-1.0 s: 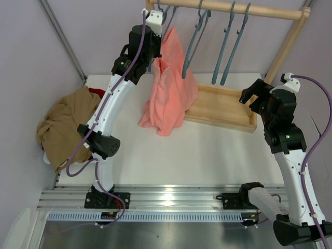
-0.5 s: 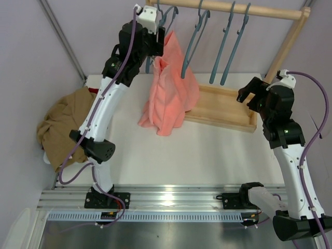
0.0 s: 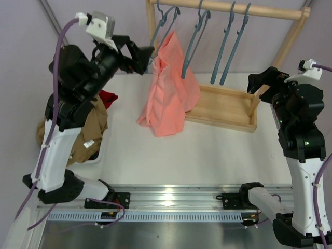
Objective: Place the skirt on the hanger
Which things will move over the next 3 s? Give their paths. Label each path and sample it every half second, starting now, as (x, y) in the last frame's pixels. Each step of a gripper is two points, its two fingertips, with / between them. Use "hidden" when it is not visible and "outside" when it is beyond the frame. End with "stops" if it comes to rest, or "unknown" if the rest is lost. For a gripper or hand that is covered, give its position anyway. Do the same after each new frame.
robot's left gripper: (131, 37)/(154, 47) (161, 79)/(180, 90) (147, 60)/(169, 65) (96, 106)/(116, 98) (105, 131)/(123, 124) (113, 140)/(128, 133) (118, 138)/(132, 132)
robot's right gripper: (252, 75)/(273, 82) (244, 72)/(266, 74) (235, 95)/(256, 94) (212, 116)/(228, 111) (217, 127)/(233, 126) (219, 135)/(233, 138) (219, 133)/(232, 136)

